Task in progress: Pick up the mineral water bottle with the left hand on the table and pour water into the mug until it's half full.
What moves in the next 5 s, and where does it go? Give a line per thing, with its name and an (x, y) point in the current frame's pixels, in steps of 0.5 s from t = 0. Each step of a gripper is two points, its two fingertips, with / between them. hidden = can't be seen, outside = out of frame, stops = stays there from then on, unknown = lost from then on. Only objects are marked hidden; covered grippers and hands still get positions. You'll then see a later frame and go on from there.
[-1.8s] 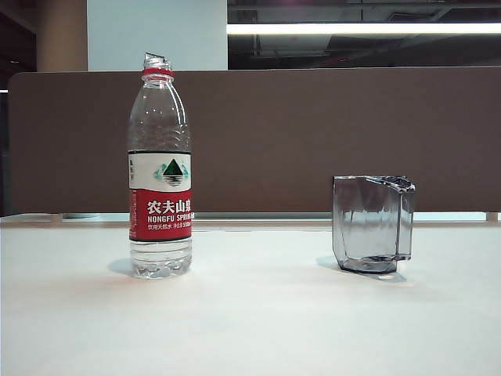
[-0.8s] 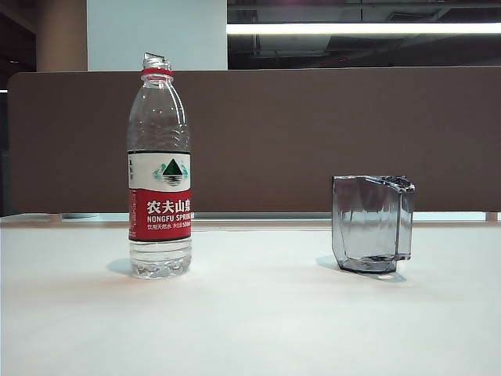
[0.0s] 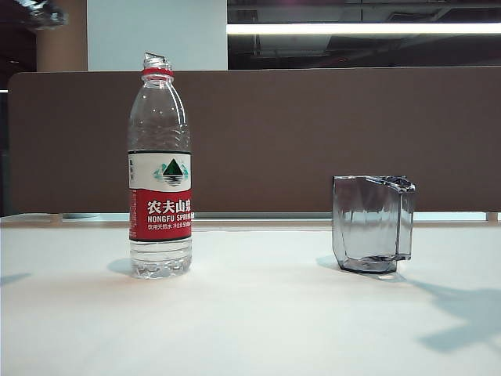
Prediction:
robot's left gripper: (55, 16)/(58, 14) (81, 77)/(142, 52) (115, 113)/(171, 100) (128, 142)/(182, 134) (133, 169)/(187, 164) (142, 186)/(196, 181) (155, 178)/(208, 172) (168, 183)/(203, 180) (176, 182)/(194, 181) stops

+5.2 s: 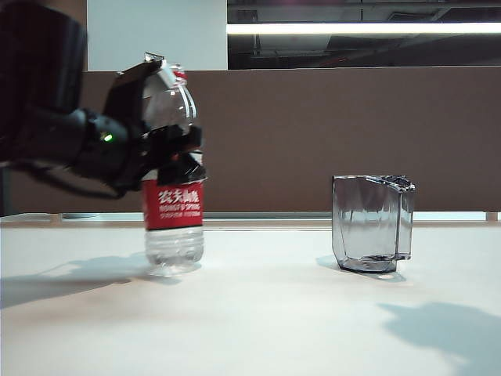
clear water bottle with red label: (172, 164) (224, 118) (279, 138) (298, 148) (298, 155) (299, 163) (296, 166) (294, 167) (294, 164) (295, 163) (288, 163)
robot's left gripper: (184, 178)/(201, 175) (230, 129)/(246, 128) (291, 153)/(306, 157) (301, 162)/(314, 171) (304, 171)/(313, 183) (301, 171)/(309, 185) (303, 169)/(308, 185) (299, 165)/(302, 182) (300, 160)/(301, 178) (301, 157)/(300, 176) (297, 158)/(295, 176)

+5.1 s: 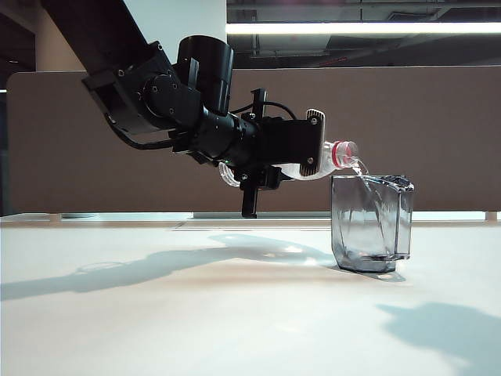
clear water bottle with red label: (287, 163) (287, 162) (288, 161) (288, 161) (288, 161) (289, 160) (290, 153) (272, 137) (203, 129) (162, 146) (144, 163)
robot's left gripper: (294, 158)/(292, 176) (294, 158)/(293, 176) (295, 156)/(293, 174) (295, 155)/(293, 173) (295, 154)/(292, 173) (295, 154)/(293, 172) (294, 155)/(298, 172) (283, 143)/(294, 152) (213, 140)/(229, 142) (170, 158)/(186, 158) (155, 172)/(172, 170)

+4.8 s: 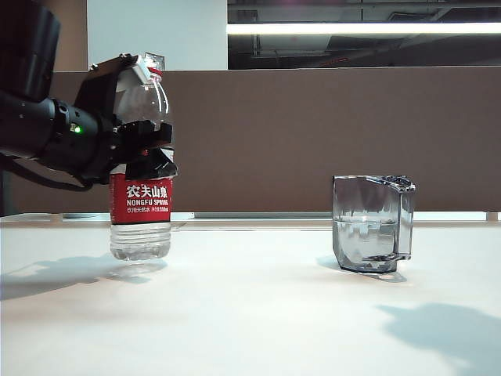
robot's left gripper: (155, 172)/(172, 171) (157, 179)/(174, 177) (153, 171)/(180, 168) (141, 156)/(189, 150) (134, 152)/(182, 145) (110, 146)/(161, 137) (85, 147)/(90, 146) (76, 155)/(79, 154) (58, 156)/(61, 155) (75, 85)/(78, 84) outside
robot's right gripper: outside outside outside outside outside outside outside (435, 39)/(435, 39) (451, 124)/(452, 124) stops

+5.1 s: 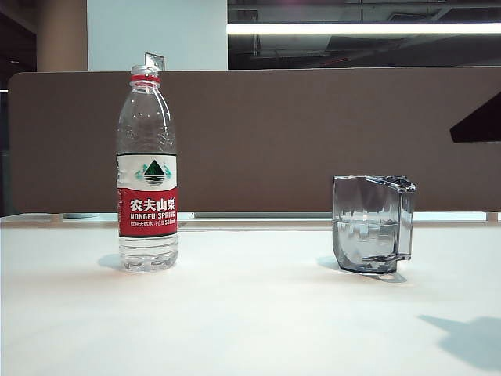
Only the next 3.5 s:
robot's right gripper: (452, 125)/(453, 125) (452, 125)/(453, 126) (452, 125)/(452, 125) (452, 125)/(452, 125) (452, 125)/(452, 125) outside outside outside

